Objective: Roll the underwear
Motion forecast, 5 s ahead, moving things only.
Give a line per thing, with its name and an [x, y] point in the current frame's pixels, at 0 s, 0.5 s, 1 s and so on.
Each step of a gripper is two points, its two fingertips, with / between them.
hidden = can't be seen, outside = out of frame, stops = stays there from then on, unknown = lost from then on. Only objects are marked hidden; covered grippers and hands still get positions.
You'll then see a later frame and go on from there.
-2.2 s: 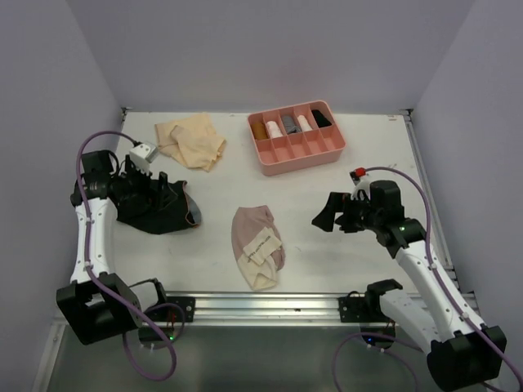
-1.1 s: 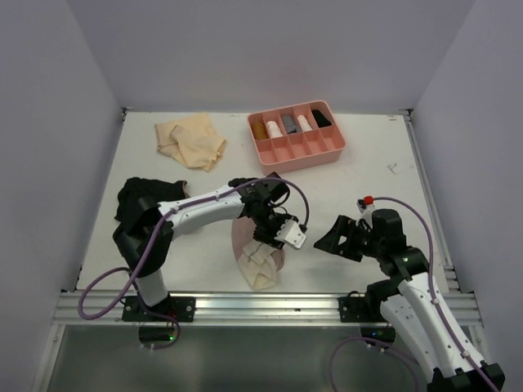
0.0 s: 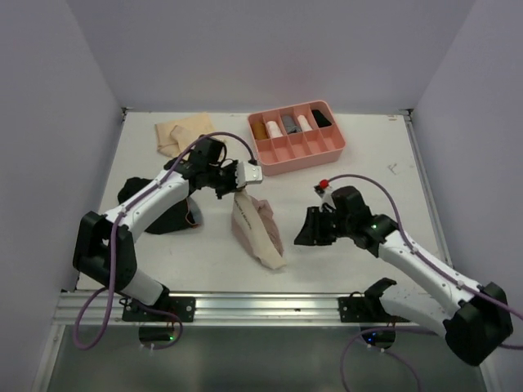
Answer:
pink underwear with cream waistband: [257, 229] [254, 228] [252, 226] [250, 227] [249, 244] [249, 260] [250, 268] [252, 266] [254, 242] [251, 240] [249, 251]
robot's left gripper: [242, 190]/[242, 190] [225, 193]/[225, 193] [226, 192]/[226, 192] [225, 193]/[225, 193] [218, 203]/[219, 206] [220, 220]/[219, 230] [244, 226]/[244, 237] [247, 242]/[247, 243] [236, 191]/[236, 191] [212, 227]/[214, 234] [211, 224]/[213, 234]
robot's right gripper: [294, 242]/[300, 241] [257, 239]/[266, 236] [256, 246]/[266, 242] [256, 246]/[257, 246] [254, 265]/[254, 265] [256, 300]/[256, 300] [258, 295]/[258, 295] [263, 292]/[263, 292] [279, 256]/[279, 256] [268, 285]/[268, 285] [265, 291]/[266, 291]

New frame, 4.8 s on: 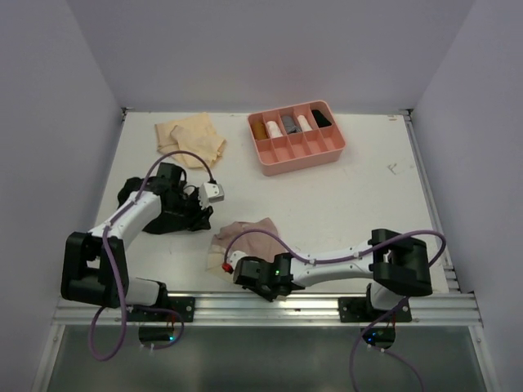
pink underwear with cream waistband: [249, 251] [249, 251] [250, 243] [248, 237] stops
robot's left gripper: [208, 218]/[211, 227] [216, 240]/[216, 248] [229, 221]/[232, 230] [224, 220]/[224, 220] stops
robot's right gripper: [266, 291]/[266, 290] [268, 291]/[268, 291] [274, 271]/[274, 271] [269, 269]/[273, 262] [267, 279]/[270, 272] [266, 273]/[270, 266] [257, 269]/[260, 261] [252, 265]/[253, 262] [255, 271]/[258, 265] [266, 276]/[268, 270] [262, 273]/[266, 264]

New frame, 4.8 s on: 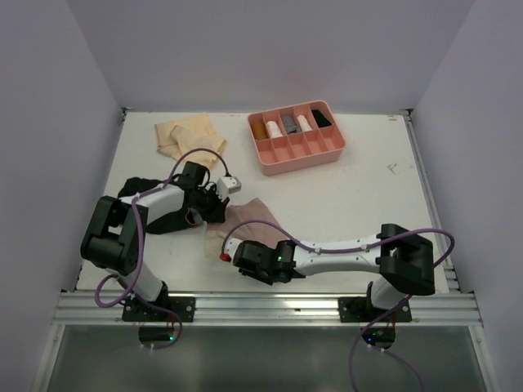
pink underwear with cream waistband: [247, 234] [247, 234] [248, 233] [248, 233] [248, 233] [248, 233] [248, 233] [252, 228] [239, 220] [218, 219] [232, 225]
robot's left gripper: [224, 219]/[225, 220] [224, 219]/[225, 220] [222, 211]/[224, 213] [209, 215]/[211, 221] [217, 236]/[219, 243] [222, 238]/[224, 246] [224, 238]/[225, 240] [220, 221]/[220, 221] [205, 173]/[205, 173] [180, 152]/[180, 152] [200, 159]/[200, 159]
robot's right gripper: [264, 273]/[267, 265] [267, 274]/[269, 266] [270, 271]/[270, 271] [267, 271]/[267, 271] [267, 272]/[267, 272] [267, 272]/[267, 272] [267, 272]/[267, 272] [274, 273]/[274, 273] [274, 254]/[274, 254] [252, 254]/[252, 254] [286, 246]/[286, 246]

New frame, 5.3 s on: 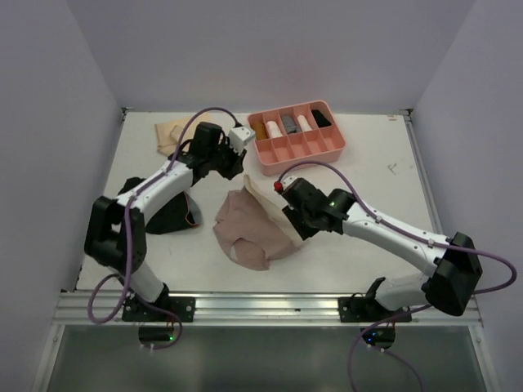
pink underwear with cream waistband: [258, 227] [261, 225] [261, 225] [261, 225] [261, 225] [261, 225] [258, 225] [255, 224] [257, 225] [273, 231] [276, 234]
robot's left gripper: [239, 167]/[242, 169] [228, 170]/[234, 178] [222, 203]/[228, 210] [216, 204]/[221, 211] [214, 211]/[220, 217] [222, 219]/[222, 219] [213, 207]/[213, 207] [205, 191]/[212, 198] [208, 196]/[215, 204] [209, 201]/[215, 208] [227, 204]/[231, 213]
robot's right gripper: [302, 231]/[309, 225] [298, 226]/[301, 225] [291, 255]/[294, 254] [288, 247]/[292, 245] [287, 245]/[289, 244] [293, 242]/[294, 241] [296, 242]/[297, 241] [279, 214]/[281, 213] [273, 214]/[279, 212] [301, 226]/[301, 226] [294, 214]/[297, 214]

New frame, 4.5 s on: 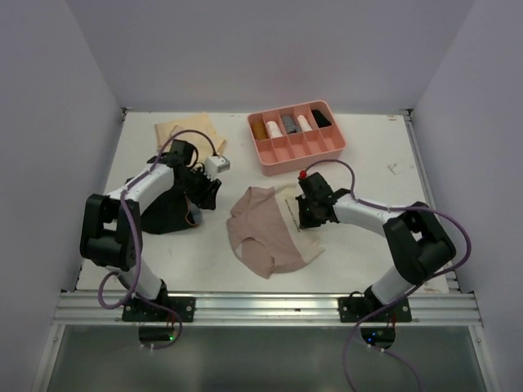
pink underwear with cream waistband: [273, 231] [276, 234] [279, 236] [279, 237] [280, 238] [284, 241] [288, 243] stops
robot's left gripper: [209, 201]/[215, 208] [227, 204]/[231, 213] [236, 214]/[238, 217] [252, 215]/[252, 215] [250, 206]/[256, 215] [244, 211]/[248, 221] [256, 215]/[256, 215] [283, 245]/[283, 256] [265, 201]/[269, 216] [272, 221]/[272, 235] [273, 230]/[273, 230]
robot's right gripper: [301, 226]/[301, 226] [294, 214]/[297, 214] [291, 219]/[292, 219] [291, 219]/[292, 219] [294, 221]/[295, 221] [298, 224]/[299, 223] [307, 208]/[308, 207] [328, 210]/[329, 210] [321, 218]/[323, 218] [314, 218]/[316, 218] [308, 213]/[310, 213]

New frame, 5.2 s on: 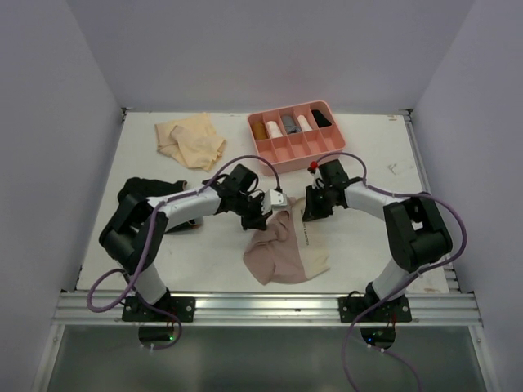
pink underwear with cream waistband: [290, 245] [280, 235] [276, 232] [276, 232] [278, 237] stops
robot's left gripper: [266, 228]/[266, 228] [236, 214]/[236, 215] [224, 191]/[233, 201] [238, 203]/[244, 212] [233, 217]/[235, 220] [233, 212]/[237, 223] [241, 209]/[243, 215] [228, 236]/[229, 242] [234, 204]/[240, 219] [236, 198]/[242, 207] [236, 198]/[242, 207]
robot's right gripper: [304, 219]/[306, 219] [308, 219]/[309, 218] [307, 213]/[311, 213] [287, 250]/[292, 250] [293, 259]/[296, 258] [290, 222]/[293, 221] [305, 251]/[308, 251] [293, 226]/[295, 226] [293, 202]/[302, 202] [314, 237]/[320, 238] [307, 239]/[307, 239]

